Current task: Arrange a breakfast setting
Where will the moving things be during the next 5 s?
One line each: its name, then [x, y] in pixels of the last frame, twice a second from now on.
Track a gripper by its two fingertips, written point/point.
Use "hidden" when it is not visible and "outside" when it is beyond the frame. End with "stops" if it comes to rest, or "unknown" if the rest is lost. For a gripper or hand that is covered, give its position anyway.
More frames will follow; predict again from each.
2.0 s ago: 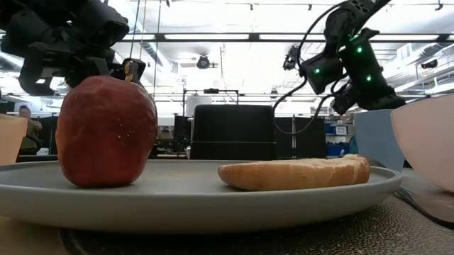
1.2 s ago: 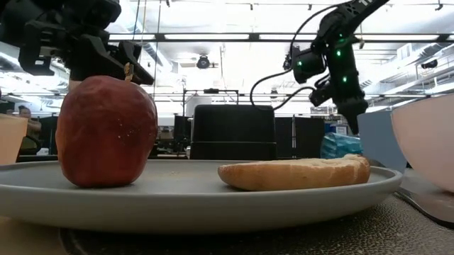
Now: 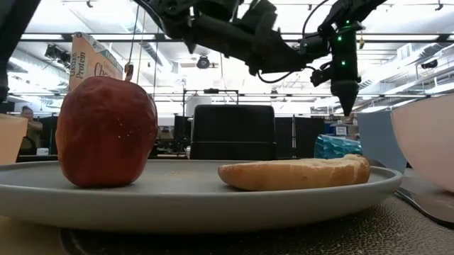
blue translucent faceted cup: [340, 149] [340, 149] [340, 149] [340, 149] [341, 149] [344, 147] [346, 143] [347, 139] [347, 138] [341, 142] [331, 149]
robot's left gripper: [300, 67]/[305, 62] [288, 69]/[292, 63] [253, 73]/[256, 69] [215, 69]/[217, 65] [195, 78]/[195, 77] [188, 75]/[187, 74] [187, 74]/[187, 72] [187, 74]/[187, 72] [185, 64]/[184, 62] [185, 65]/[184, 63] [187, 61]/[185, 59]
robot's right gripper: [347, 115]/[348, 111] [320, 120]/[321, 114] [311, 134]/[314, 128] [317, 136]/[320, 129] [310, 138]/[317, 133] [319, 139]/[325, 131] [331, 134]/[336, 126] [334, 126]/[339, 119] [337, 125]/[342, 117] [341, 120]/[347, 113] [324, 128]/[329, 124]

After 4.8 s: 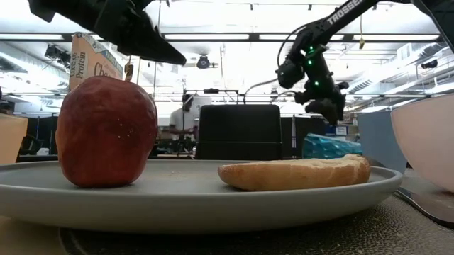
blue translucent faceted cup: [331, 149] [331, 149] [331, 149] [331, 149] [331, 149] [328, 148] [322, 147] [314, 148] [319, 147] [319, 147] [306, 139]
robot's left gripper: [186, 62]/[185, 60] [175, 52]/[173, 49] [157, 53]/[154, 49] [156, 65]/[154, 62] [155, 65]/[154, 63] [162, 47]/[160, 43] [163, 34]/[160, 28] [165, 31]/[161, 25] [160, 22]/[155, 15] [159, 22]/[155, 15] [170, 37]/[165, 32]
robot's right gripper: [336, 126]/[342, 119] [323, 128]/[325, 126] [326, 132]/[322, 129] [338, 148]/[330, 144] [336, 152]/[329, 148] [335, 144]/[327, 142] [329, 142]/[321, 143] [319, 141]/[312, 142] [329, 154]/[318, 153] [331, 165]/[320, 161] [318, 152]/[307, 152]

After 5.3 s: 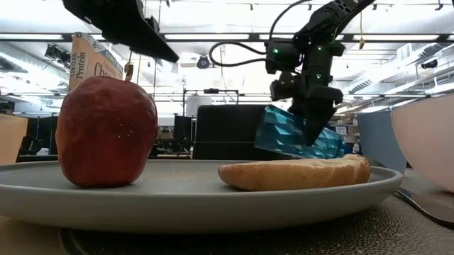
blue translucent faceted cup: [299, 135] [279, 103] [262, 64] [266, 58] [266, 51] [266, 46] [262, 58] [249, 95] [231, 122] [209, 124] [201, 125]
robot's left gripper: [178, 57]/[174, 53] [190, 52]/[188, 47] [219, 25]/[219, 22] [241, 47]/[239, 50] [237, 47]/[237, 47] [238, 34]/[238, 34] [237, 40]/[237, 40] [234, 77]/[233, 77] [214, 104]/[214, 104] [187, 103]/[186, 103] [189, 105]/[187, 105]
robot's right gripper: [306, 144]/[297, 146] [278, 102]/[271, 113] [270, 69]/[259, 85] [274, 65]/[261, 83] [276, 47]/[263, 71] [287, 27]/[275, 55] [301, 26]/[292, 49] [316, 39]/[307, 55] [329, 37]/[319, 53] [324, 40]/[314, 58] [323, 37]/[312, 56]

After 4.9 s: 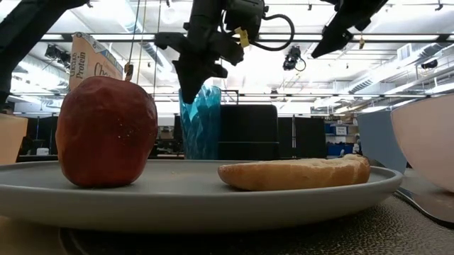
robot's left gripper: [187, 105]/[186, 104] [195, 103]/[186, 101] [212, 56]/[206, 52] [177, 30]/[171, 23] [136, 40]/[129, 32] [123, 46]/[117, 40] [119, 37]/[116, 32] stops
robot's right gripper: [324, 38]/[313, 57] [323, 31]/[311, 51] [326, 25]/[315, 45] [343, 8]/[331, 33] [352, 22]/[340, 49] [352, 40]/[342, 68] [344, 55]/[344, 81] stops

